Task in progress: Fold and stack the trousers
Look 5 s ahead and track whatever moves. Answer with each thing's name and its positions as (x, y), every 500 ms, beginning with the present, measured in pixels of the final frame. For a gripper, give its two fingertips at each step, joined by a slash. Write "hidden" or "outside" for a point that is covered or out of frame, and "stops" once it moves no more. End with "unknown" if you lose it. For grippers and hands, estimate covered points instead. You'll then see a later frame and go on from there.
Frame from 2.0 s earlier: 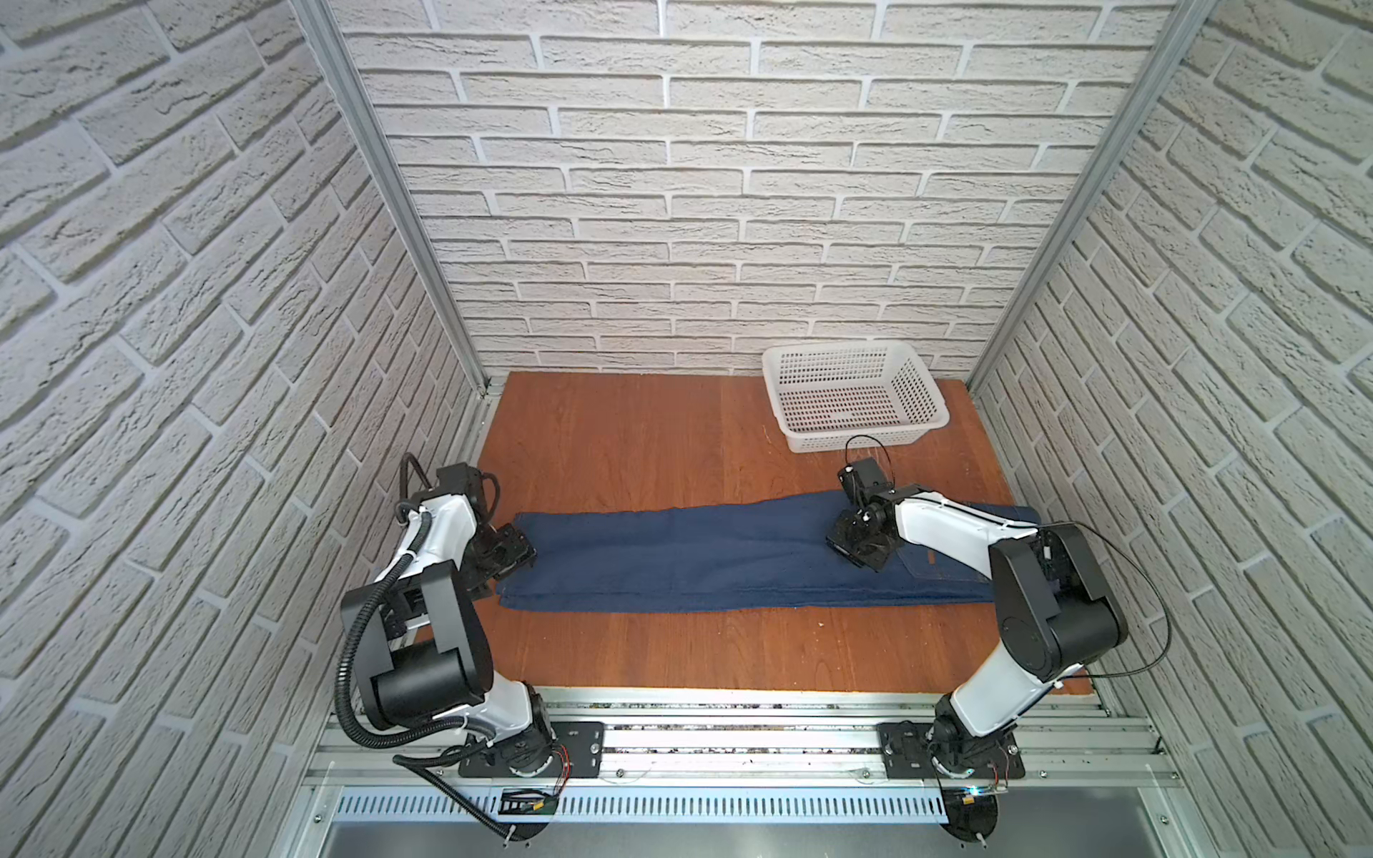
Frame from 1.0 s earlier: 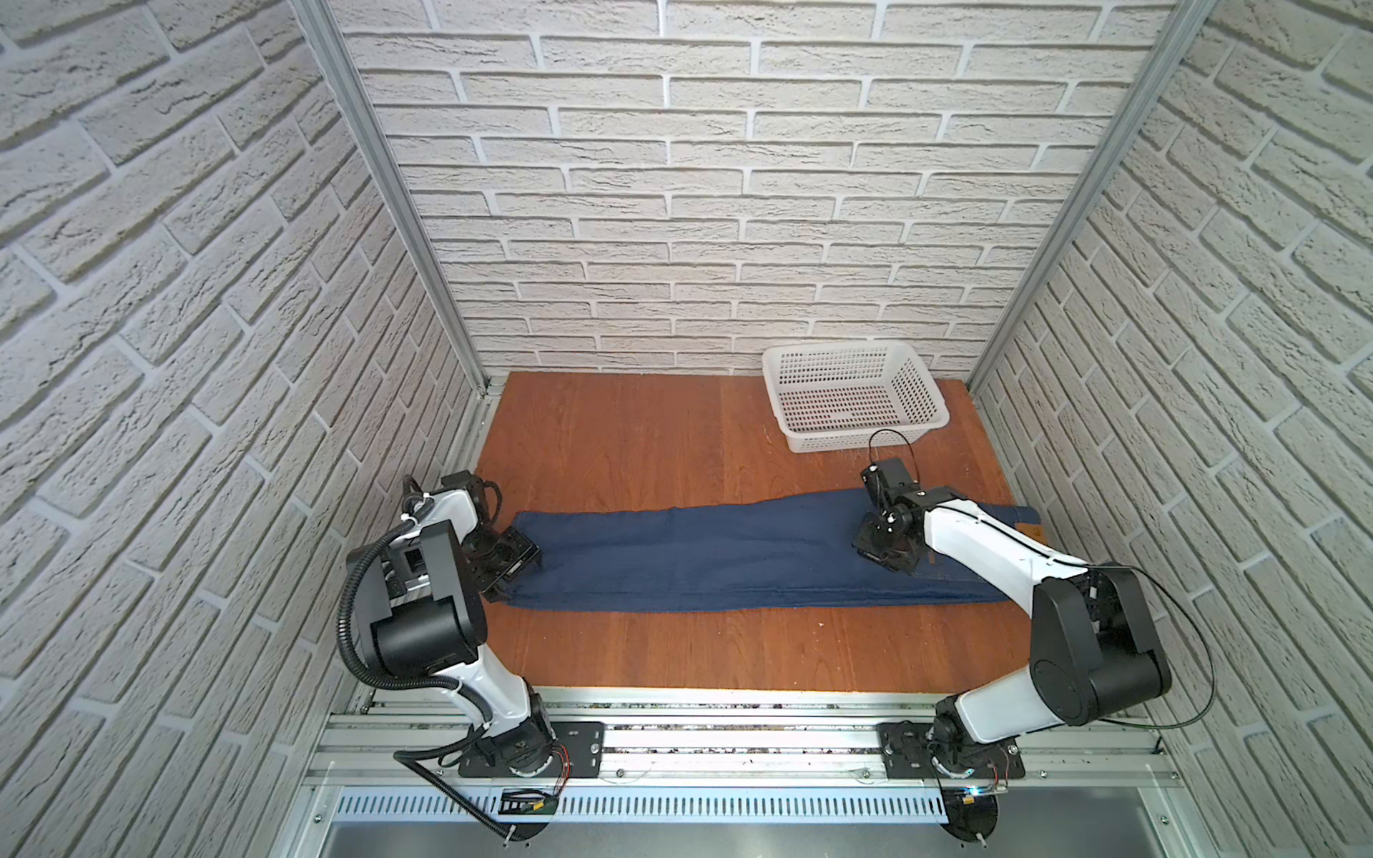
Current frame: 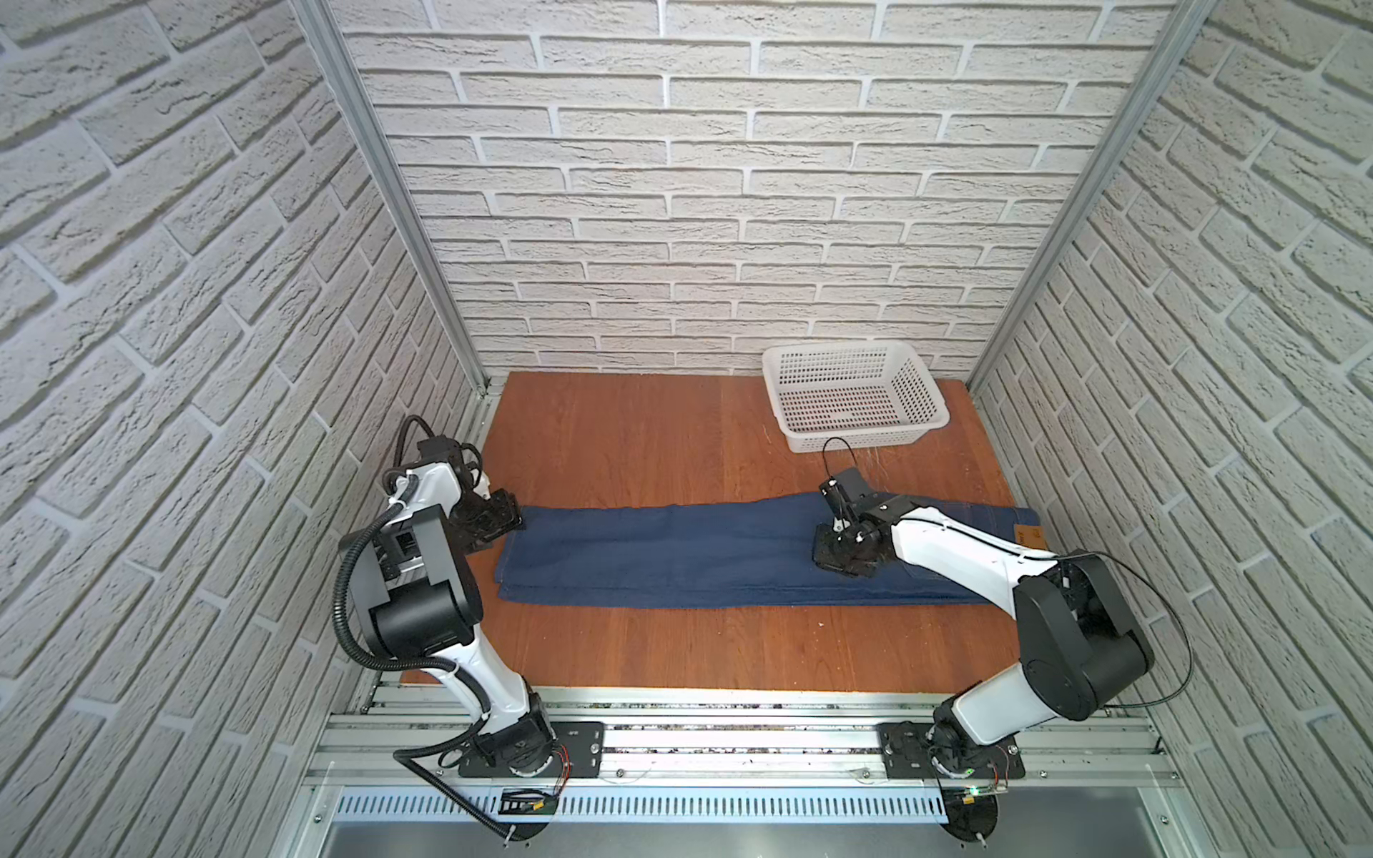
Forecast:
dark blue jeans: (770, 551) (770, 551) (770, 551) (770, 551) (779, 553) (777, 555) (727, 551) (701, 543) (727, 544) (747, 545) (757, 545)
robot's left gripper: (494, 544)/(523, 525) (497, 555)/(525, 537) (509, 549)/(535, 533) (525, 549)/(544, 538) (537, 551)/(543, 548) (548, 548)/(549, 547) (473, 531)/(475, 530) (473, 511)/(475, 510) (572, 495)/(574, 494) (636, 496)/(638, 495) (677, 500)/(679, 499)
robot's right gripper: (819, 561)/(828, 564) (799, 577)/(808, 579) (798, 577)/(807, 579) (797, 577)/(806, 579) (797, 577)/(806, 579) (796, 578)/(805, 580) (785, 561)/(795, 564) (786, 551)/(797, 553) (793, 548)/(804, 550) (803, 551)/(814, 554) (808, 558)/(819, 560)

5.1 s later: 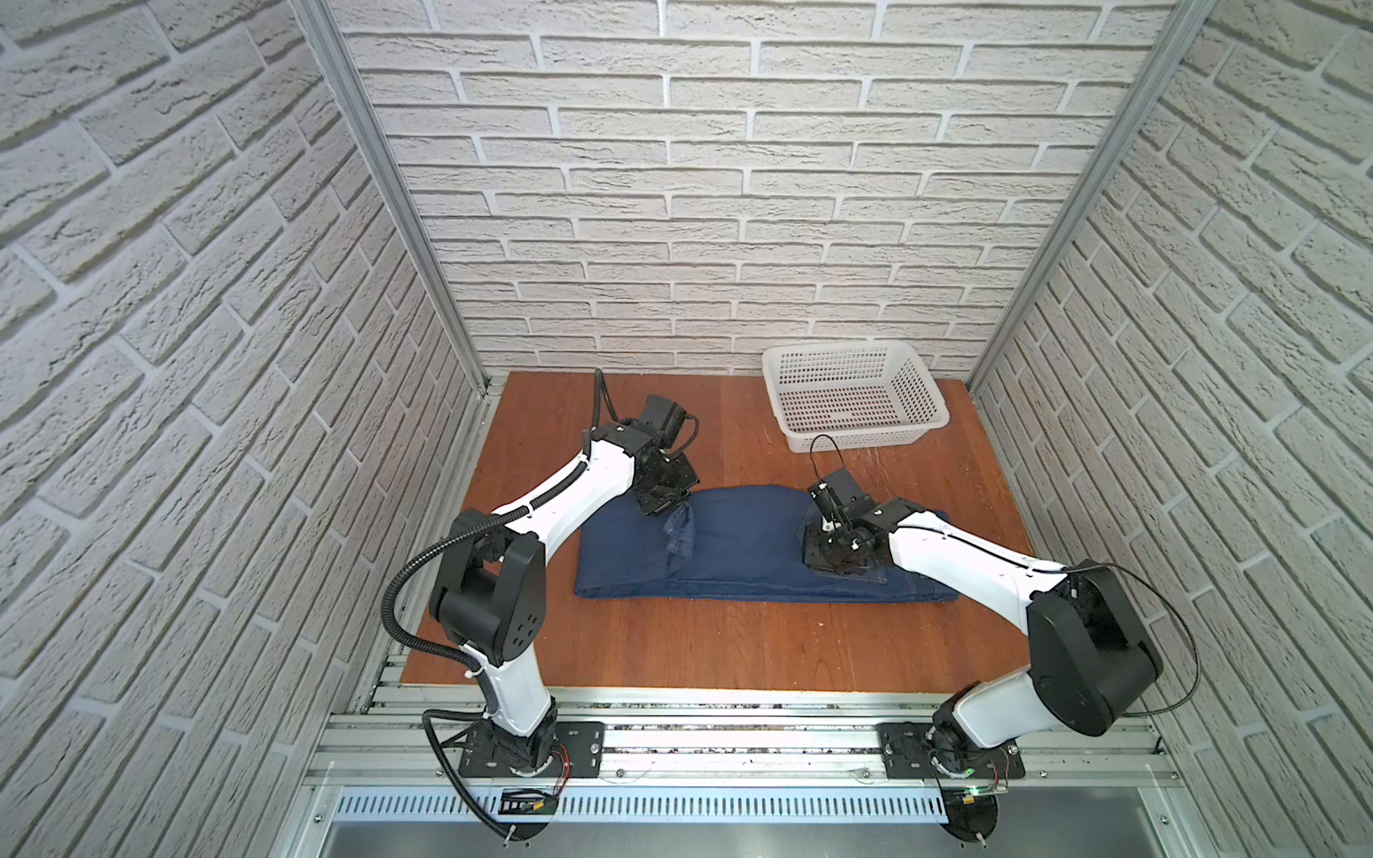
robot's left gripper: (685, 499)/(686, 498) (709, 510)/(710, 509) (715, 491)/(741, 474) (616, 497)/(655, 474) (571, 537)/(614, 509) (583, 551)/(623, 525) (590, 554)/(626, 529) (601, 555)/(631, 531) (609, 554)/(633, 533) (615, 552)/(623, 545) (610, 550)/(611, 549)
robot's right gripper: (808, 558)/(819, 560) (807, 557)/(818, 560) (807, 557)/(818, 559) (781, 537)/(794, 539) (788, 535)/(801, 538) (871, 531)/(883, 538) (881, 544)/(892, 551) stops

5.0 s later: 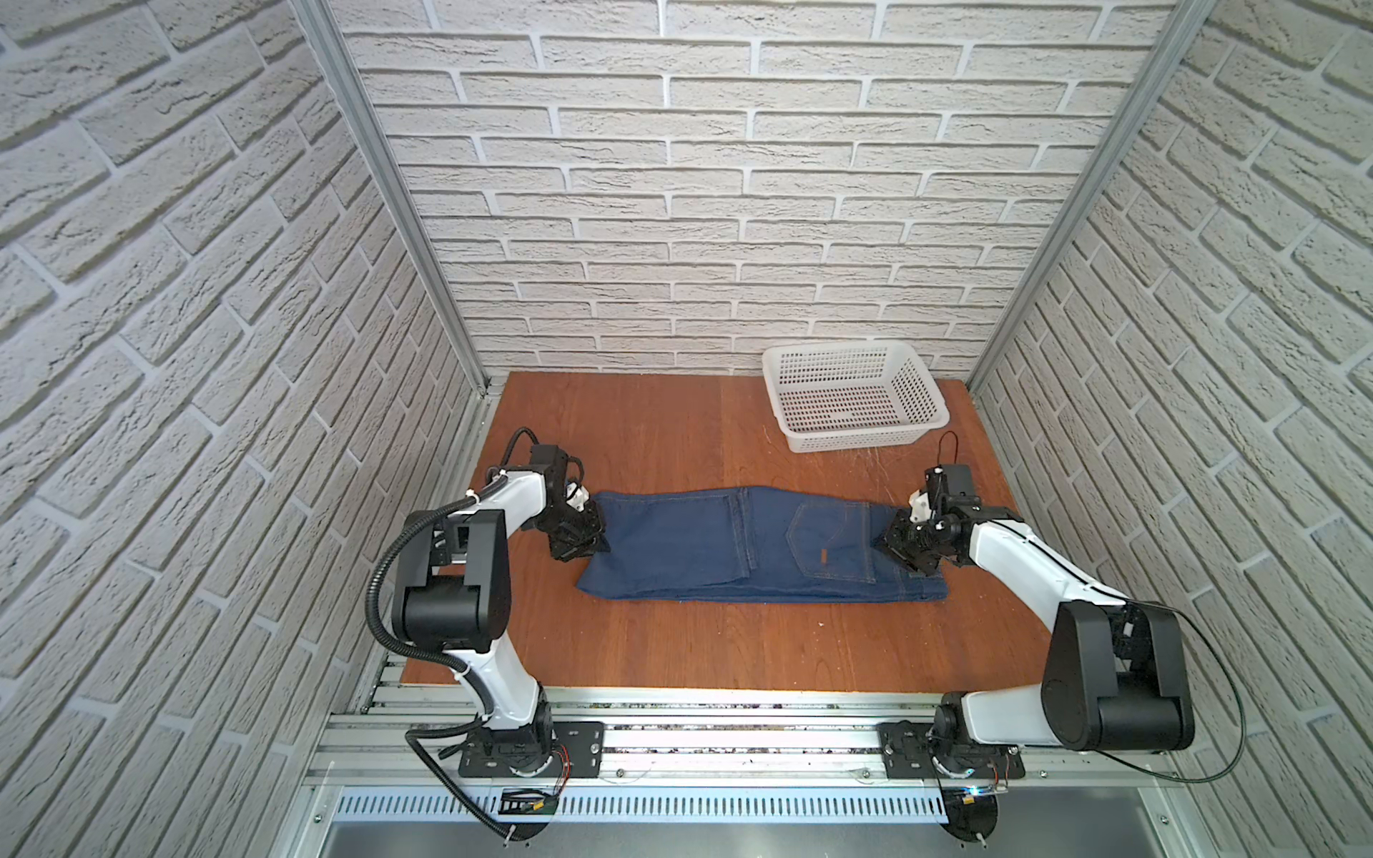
dark blue jeans: (759, 545) (714, 543) (669, 541) (657, 539) (661, 536) (690, 539) (705, 547) (717, 547) stops
robot's left gripper: (607, 550)/(608, 549) (539, 537)/(541, 536) (515, 539)/(517, 538) (509, 533)/(510, 532) (536, 515)/(537, 514) (634, 513)/(636, 512) (704, 511)/(706, 510) (751, 519)/(752, 518) (773, 520)/(775, 520) (791, 533)/(793, 533) (795, 536)/(797, 535)
robot's right gripper: (873, 545)/(882, 552) (860, 536)/(871, 543) (831, 553)/(842, 557) (830, 543)/(843, 548) (819, 551)/(825, 554) (811, 554)/(815, 555) stops

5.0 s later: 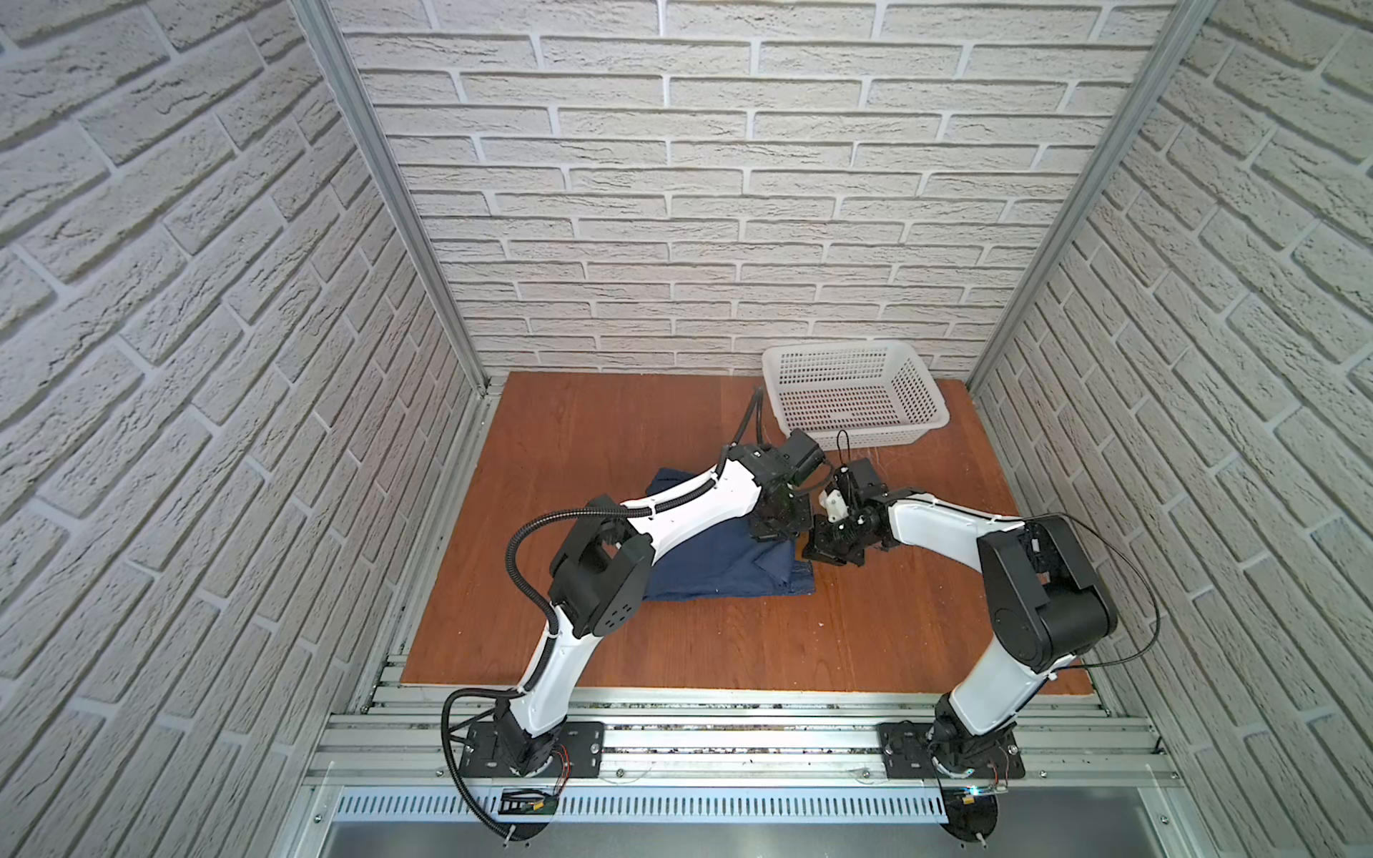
dark blue jeans: (723, 538) (729, 538) (731, 538) (734, 538) (734, 538) (734, 538) (732, 538) (690, 533) (674, 530) (674, 528) (662, 511)
robot's left gripper: (795, 535)/(797, 535) (793, 527)/(819, 521) (731, 503)/(758, 493) (664, 536)/(687, 522) (673, 514)/(703, 500) (659, 538)/(703, 527) (645, 584)/(689, 572) (595, 576)/(638, 558) (630, 545)/(683, 531) (648, 572)/(697, 560) (635, 558)/(681, 546)
robot's right gripper: (802, 555)/(807, 557) (818, 539)/(825, 541) (811, 512)/(817, 514) (809, 545)/(813, 547) (808, 527)/(821, 531) (821, 546)/(840, 549) (804, 575)/(821, 577) (754, 571)/(770, 571) (767, 529)/(788, 527) (786, 551)/(805, 545) (780, 552)/(798, 545)

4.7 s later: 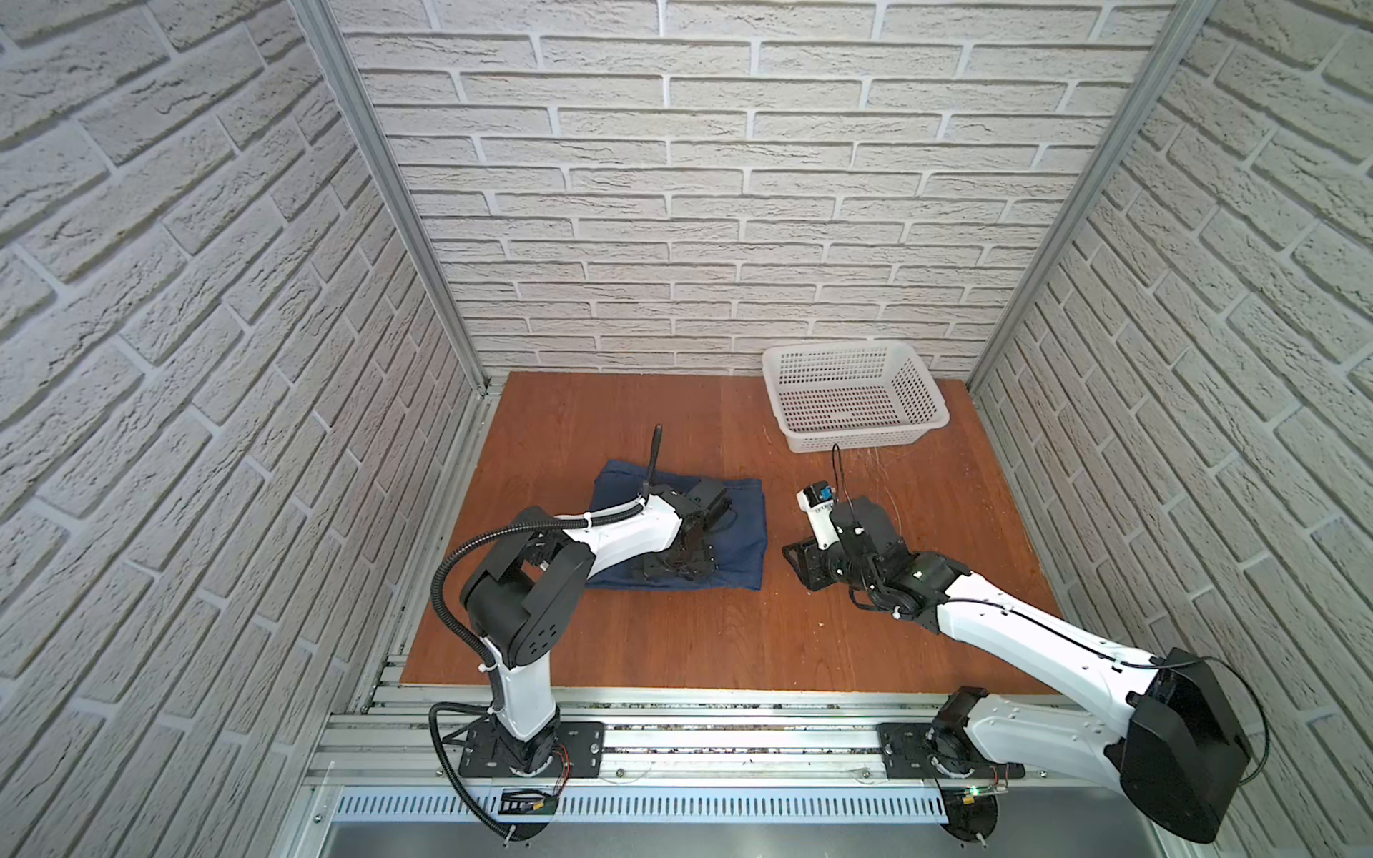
dark blue jeans: (674, 528) (654, 500) (622, 471) (592, 444) (551, 420) stops
robot's left gripper: (646, 574)/(694, 562) (625, 543)/(670, 531) (590, 508)/(634, 497) (564, 481)/(606, 470) (531, 457)/(572, 445) (528, 446)/(573, 434) (514, 432)/(572, 417) (500, 528)/(554, 506) (469, 548)/(521, 516) (464, 563)/(515, 532) (482, 539)/(532, 517)
robot's right gripper: (783, 553)/(802, 545) (775, 552)/(794, 545) (768, 547)/(785, 540) (757, 536)/(775, 529) (751, 536)/(769, 529) (751, 532)/(769, 526) (794, 512)/(814, 506) (890, 496)/(916, 499) (914, 509)/(940, 515) (902, 500)/(926, 504) (884, 493)/(908, 495)

